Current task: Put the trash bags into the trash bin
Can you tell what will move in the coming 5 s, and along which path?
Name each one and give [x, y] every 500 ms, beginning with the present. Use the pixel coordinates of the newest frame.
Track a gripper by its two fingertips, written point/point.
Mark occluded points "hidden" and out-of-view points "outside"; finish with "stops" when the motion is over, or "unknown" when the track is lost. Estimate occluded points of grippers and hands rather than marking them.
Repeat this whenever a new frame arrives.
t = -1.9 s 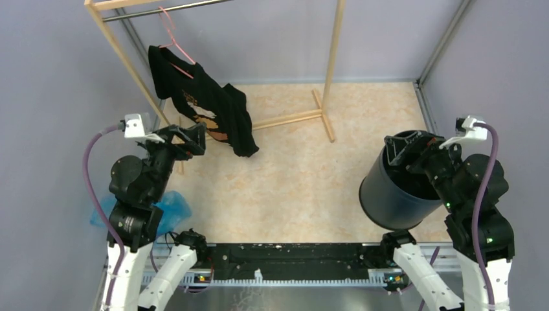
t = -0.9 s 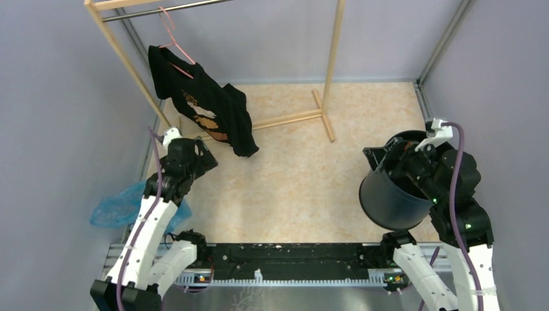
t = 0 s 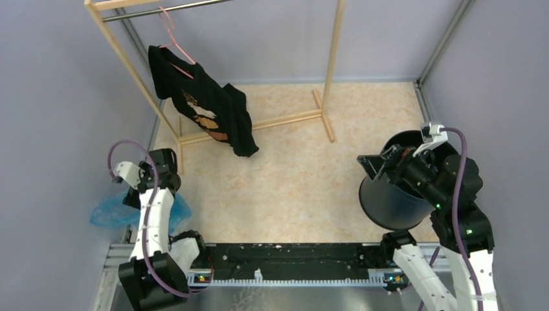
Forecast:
blue plastic trash bag: [141, 211] [145, 207] [195, 184] [258, 202] [280, 197] [282, 197] [284, 199] [285, 199] [286, 199] [273, 176] [270, 172]
robot's left gripper: [142, 207]/[151, 183] [155, 197]/[156, 194] [204, 166]/[204, 166] [274, 195]/[274, 195] [280, 184]/[280, 184] [249, 175]/[266, 178] [252, 207]/[267, 202] [265, 208]/[277, 202] [267, 184]/[277, 181] [261, 152]/[261, 152] [266, 177]/[266, 177]
robot's right gripper: [359, 154]/[381, 150] [357, 155]/[378, 152] [348, 156]/[367, 154] [290, 184]/[311, 174] [285, 203]/[304, 189] [297, 189]/[297, 189] [299, 198]/[299, 198] [296, 199]/[296, 199] [298, 201]/[298, 201] [293, 200]/[312, 195] [295, 192]/[317, 187]

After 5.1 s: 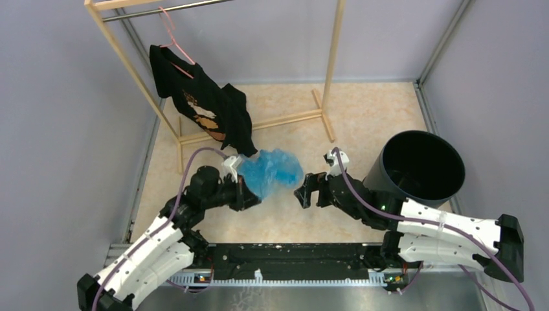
blue plastic trash bag: [270, 173] [264, 177] [265, 183] [272, 185] [289, 182] [310, 177] [311, 175] [308, 172] [294, 151] [293, 103] [271, 157]
robot's left gripper: [261, 199]/[261, 199] [248, 175]/[248, 175] [252, 176]/[252, 176] [254, 175]/[254, 175] [258, 176]/[272, 187] [265, 195]/[273, 200] [290, 206]/[301, 213] [295, 190]/[297, 191] [274, 117]/[274, 117] [266, 170]/[266, 170] [260, 141]/[260, 141]
robot's right gripper: [295, 191]/[318, 185] [290, 193]/[312, 183] [282, 175]/[299, 161] [283, 177]/[283, 177] [307, 160]/[307, 160] [322, 152]/[322, 152] [320, 152]/[320, 152] [322, 158]/[322, 158] [326, 122]/[326, 122] [337, 153]/[337, 153] [338, 140]/[339, 140]

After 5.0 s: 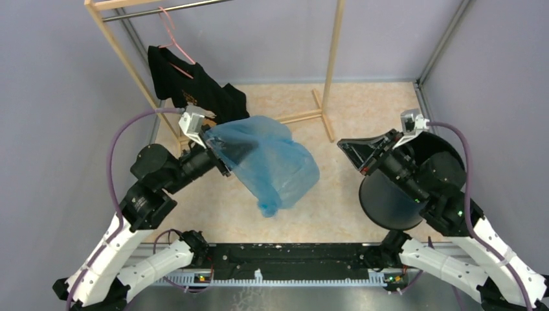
blue plastic trash bag: [269, 161] [263, 186] [259, 187] [258, 186] [275, 167] [288, 153] [289, 151] [292, 136] [279, 147] [275, 172] [272, 185]
robot's left gripper: [260, 141]/[260, 141] [270, 177]/[270, 177] [268, 164]/[268, 164] [266, 160]/[266, 160] [253, 155]/[253, 155] [250, 122]/[250, 122] [256, 176]/[256, 176] [247, 158]/[247, 158] [235, 153]/[235, 153] [235, 146]/[235, 146] [235, 149]/[235, 149]
robot's right gripper: [337, 140]/[338, 140] [287, 202]/[297, 191] [262, 210]/[270, 194] [243, 217]/[247, 210] [308, 154]/[308, 154] [358, 95]/[358, 95] [325, 160]/[325, 160] [344, 144]/[344, 144] [349, 135]/[349, 135] [354, 144]/[366, 143] [365, 151]/[391, 154]

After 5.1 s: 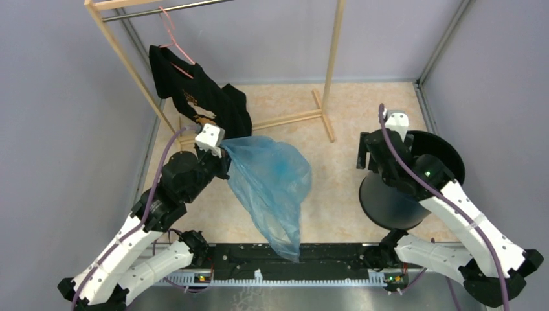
blue plastic trash bag: [271, 187] [259, 193] [238, 198] [226, 198] [221, 199] [218, 198] [217, 194] [217, 190] [222, 188] [228, 187] [235, 185]
dark round trash bin: [412, 179] [400, 174] [365, 160] [350, 157] stops
robot's left gripper: [235, 149]/[235, 149] [235, 153]/[235, 153] [228, 152]/[228, 152] [232, 147]/[232, 147] [232, 147]/[232, 147] [231, 141]/[231, 141] [231, 136]/[231, 136] [224, 132]/[224, 132] [230, 133]/[230, 133] [231, 137]/[231, 137] [211, 154]/[238, 159]
robot's right gripper: [364, 154]/[390, 156] [368, 159]/[371, 159] [331, 151]/[332, 151] [307, 155]/[324, 150] [232, 202]/[251, 186] [212, 212]/[233, 193] [208, 206]/[231, 185] [219, 204]/[241, 182] [212, 195]/[234, 177] [232, 175]/[237, 173] [256, 152]/[256, 152]

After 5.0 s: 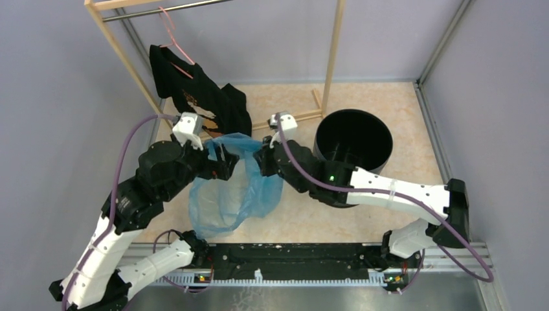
blue plastic trash bag: [234, 185] [240, 189] [250, 178] [260, 168] [284, 147] [344, 116] [364, 113] [346, 120] [335, 122] stops
robot's left gripper: [211, 150]/[239, 155] [204, 170]/[228, 178] [218, 168]/[240, 178] [225, 184]/[235, 186] [245, 116]/[245, 116] [323, 75]/[323, 75] [323, 78]/[323, 78] [303, 82]/[303, 82] [305, 78]/[307, 78] [283, 81]/[302, 95] [346, 126]/[353, 154]
robot's right gripper: [254, 153]/[254, 153] [256, 154]/[256, 154] [266, 133]/[266, 133] [269, 130]/[269, 130] [281, 107]/[281, 107] [420, 91]/[420, 91] [391, 101]/[391, 101] [391, 105]/[391, 105] [357, 97]/[357, 97] [355, 89]/[355, 89] [332, 88]/[332, 88]

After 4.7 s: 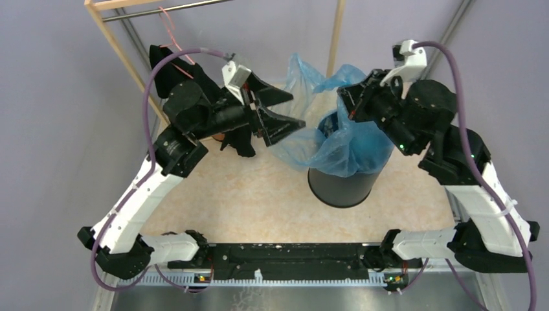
blue plastic trash bag: [333, 123] [331, 123] [329, 121] [327, 119] [326, 120] [325, 120] [330, 127] [331, 133] [317, 131] stops
dark round trash bin: [350, 157] [350, 157] [350, 157] [350, 157] [350, 157] [350, 157] [350, 157] [349, 157] [341, 155] [336, 156] [331, 157]
robot's left gripper: [295, 96]/[307, 121] [345, 132]/[349, 141] [320, 126]/[320, 126] [305, 120]/[305, 120] [299, 124]/[299, 124] [301, 127]/[301, 127] [319, 112]/[319, 112] [341, 127]/[341, 127] [327, 131]/[327, 131] [333, 135]/[333, 135] [351, 147]/[351, 147]
robot's right gripper: [340, 87]/[340, 87] [332, 89]/[332, 89] [352, 92]/[372, 92] [330, 100]/[363, 94] [356, 83]/[390, 83] [346, 98]/[365, 99] [346, 133]/[355, 133] [336, 147]/[343, 148] [303, 152]/[309, 153] [320, 132]/[339, 132] [351, 114]/[377, 115]

